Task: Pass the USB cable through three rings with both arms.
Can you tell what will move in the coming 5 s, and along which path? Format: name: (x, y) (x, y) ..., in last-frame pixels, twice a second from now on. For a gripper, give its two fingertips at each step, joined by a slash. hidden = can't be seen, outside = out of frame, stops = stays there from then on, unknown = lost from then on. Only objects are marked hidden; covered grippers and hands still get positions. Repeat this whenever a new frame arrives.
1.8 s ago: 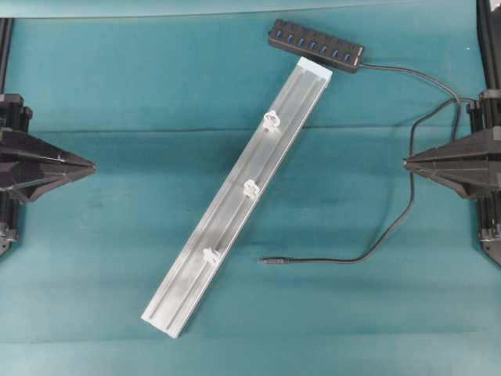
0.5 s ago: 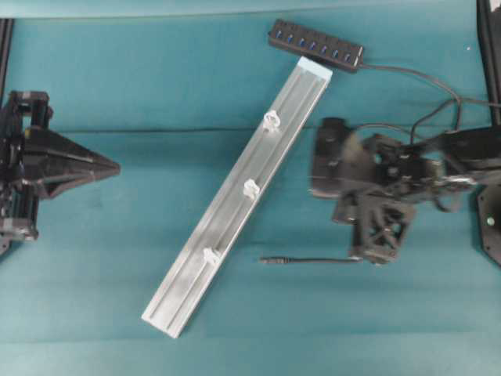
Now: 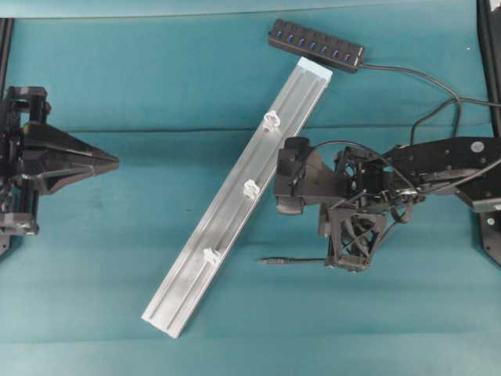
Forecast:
black USB cable: (412, 163) (412, 163) (412, 163) (412, 163) (412, 163) (413, 163) (414, 160) (417, 143) (424, 110) (433, 81) (431, 66)
robot's left gripper: (112, 160)/(112, 160) (111, 157)/(111, 157) (100, 158)/(100, 158) (84, 161)/(84, 161) (83, 161)/(83, 161) (83, 162)/(83, 162) (84, 163)/(84, 163) (84, 161)/(84, 161) (81, 158)/(81, 158) (78, 154)/(78, 154) (84, 141)/(84, 141)
robot's right gripper: (319, 239)/(321, 217) (306, 259)/(309, 211) (297, 282)/(298, 235) (302, 281)/(302, 235) (304, 275)/(304, 240) (301, 265)/(301, 258) (304, 260)/(303, 253) (320, 220)/(318, 213) (335, 155)/(332, 147) (353, 89)/(349, 82) (348, 53)/(344, 47)

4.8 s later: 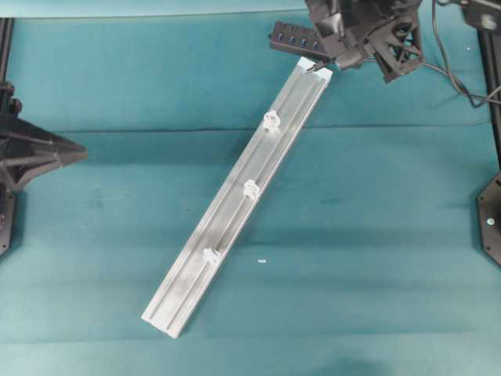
black USB cable: (432, 66) (430, 66) (428, 67) (422, 66) (415, 66) (413, 67) (410, 69) (407, 70) stops
robot's left gripper: (78, 148)/(78, 148) (110, 144)/(110, 144) (122, 116)/(123, 157) (149, 106)/(156, 146) (196, 100)/(207, 137) (213, 99)/(225, 135) (210, 95)/(223, 130) (219, 102)/(232, 136) (242, 110)/(259, 138) (248, 111)/(266, 137) (250, 111)/(268, 137)
robot's right gripper: (349, 54)/(346, 48) (337, 49)/(333, 44) (329, 55)/(324, 50) (319, 72)/(315, 67) (307, 86)/(303, 81) (300, 92)/(295, 87) (299, 105)/(295, 100) (291, 110)/(286, 105) (290, 111)/(286, 106) (289, 108)/(285, 102) (286, 112)/(282, 107)

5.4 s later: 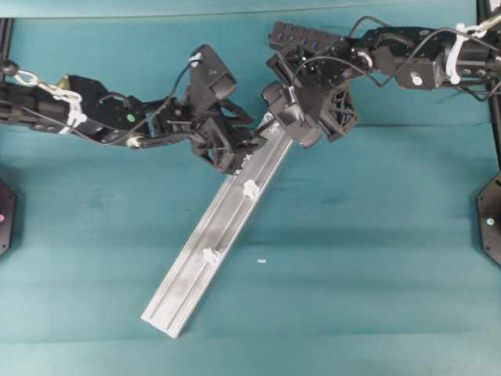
black USB cable: (403, 70) (403, 70) (403, 70) (401, 70) (395, 70) stops
robot's left gripper: (255, 115)/(273, 141) (265, 130)/(267, 133) (265, 131)/(267, 134) (260, 137)/(263, 140) (248, 145)/(250, 149) (248, 148)/(250, 151) (250, 146)/(252, 150) (250, 146)/(252, 150) (250, 147)/(253, 150) (246, 143)/(250, 149) (213, 141)/(232, 176)
robot's right gripper: (284, 115)/(280, 110) (284, 116)/(280, 110) (286, 115)/(281, 109) (292, 109)/(269, 69) (302, 131)/(279, 90) (279, 148)/(255, 109) (270, 150)/(250, 120) (267, 144)/(253, 123) (263, 138)/(258, 132) (262, 136)/(257, 130) (268, 137)/(263, 131)

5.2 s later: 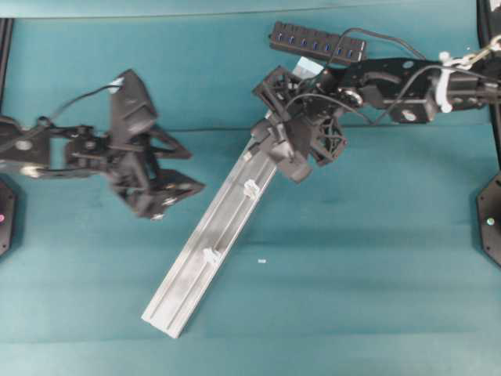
black USB cable: (393, 69) (391, 73) (388, 78) (385, 82) (384, 83) (382, 85) (379, 88) (375, 92) stops
robot's left gripper: (195, 150)/(211, 187) (174, 158)/(188, 198) (173, 158)/(188, 197) (174, 155)/(189, 193) (173, 156)/(187, 194) (172, 156)/(187, 194) (172, 157)/(187, 194) (181, 161)/(197, 197) (202, 169)/(218, 205) (231, 175)/(250, 207) (244, 181)/(263, 210)
robot's right gripper: (271, 138)/(266, 132) (282, 142)/(277, 136) (278, 154)/(273, 148) (275, 158)/(270, 153) (276, 159)/(271, 154) (276, 161)/(270, 156) (272, 169)/(266, 164) (265, 176)/(259, 170) (262, 178)/(256, 173) stops

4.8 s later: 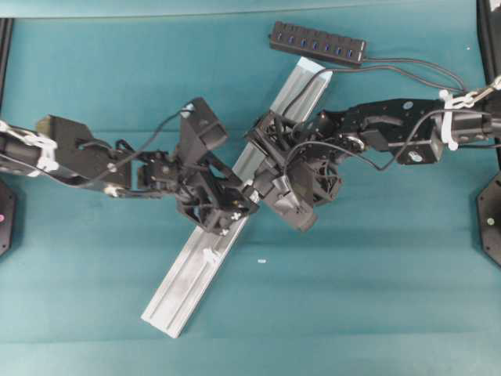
black USB cable: (373, 93) (373, 93) (372, 93) (370, 94) (366, 97) (363, 101) (361, 103) stops
robot's left gripper: (242, 179)/(263, 209) (247, 190)/(254, 201) (249, 194)/(251, 198) (242, 195)/(245, 199) (231, 205)/(233, 208) (230, 219)/(233, 222) (231, 220)/(234, 223) (226, 225)/(229, 228) (226, 225)/(229, 228) (225, 222)/(228, 226) (220, 210)/(233, 230)
robot's right gripper: (262, 180)/(257, 174) (262, 180)/(257, 175) (263, 180)/(257, 175) (274, 187)/(246, 154) (268, 180)/(242, 140) (270, 208)/(242, 169) (260, 216)/(232, 180) (255, 214)/(231, 183) (252, 211)/(234, 188) (244, 202)/(240, 196) (246, 203)/(241, 198)

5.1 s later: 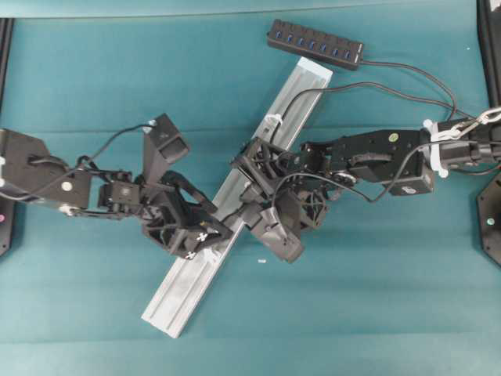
black USB cable: (359, 107) (357, 111) (354, 116) (351, 122) (345, 129) stops
robot's left gripper: (217, 205)/(237, 234) (186, 229)/(197, 264) (156, 250)/(167, 288) (161, 261)/(171, 298) (178, 266)/(188, 303) (202, 241)/(215, 272) (199, 252)/(214, 279) (206, 262)/(217, 286) (207, 265)/(218, 286) (211, 272)/(213, 275) (212, 272)/(214, 275)
robot's right gripper: (246, 204)/(241, 199) (245, 211)/(239, 206) (241, 219)/(235, 214) (235, 228)/(229, 224) (223, 239)/(218, 235) stops

